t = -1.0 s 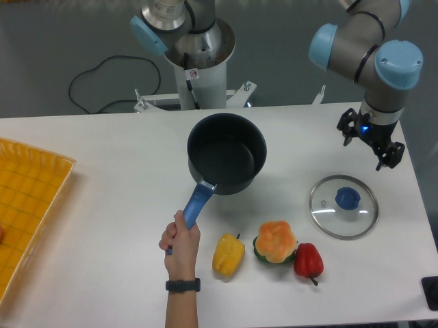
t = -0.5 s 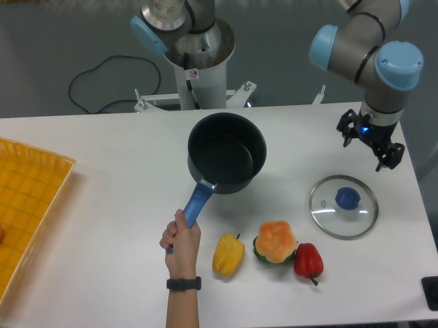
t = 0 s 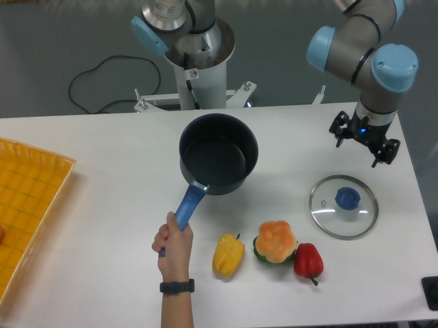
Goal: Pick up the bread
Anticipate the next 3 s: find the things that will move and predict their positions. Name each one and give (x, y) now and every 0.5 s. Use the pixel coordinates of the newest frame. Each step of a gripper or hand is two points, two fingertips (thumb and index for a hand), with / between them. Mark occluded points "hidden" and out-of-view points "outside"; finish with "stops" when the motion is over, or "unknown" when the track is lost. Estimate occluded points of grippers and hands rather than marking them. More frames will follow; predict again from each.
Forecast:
black saucepan with blue handle: (214, 162) (174, 162) (162, 160) (160, 164) (154, 166) stops
human hand: (170, 213)/(164, 228) (133, 220)/(126, 236) (119, 219)/(113, 235) (116, 221)/(110, 237) (110, 222)/(104, 238) stops
gripper: (373, 164)/(340, 145) (363, 180)/(324, 172) (335, 195)/(298, 188) (310, 214)/(274, 204) (305, 223)/(268, 215) (293, 233)/(276, 230) (285, 230)/(285, 230)

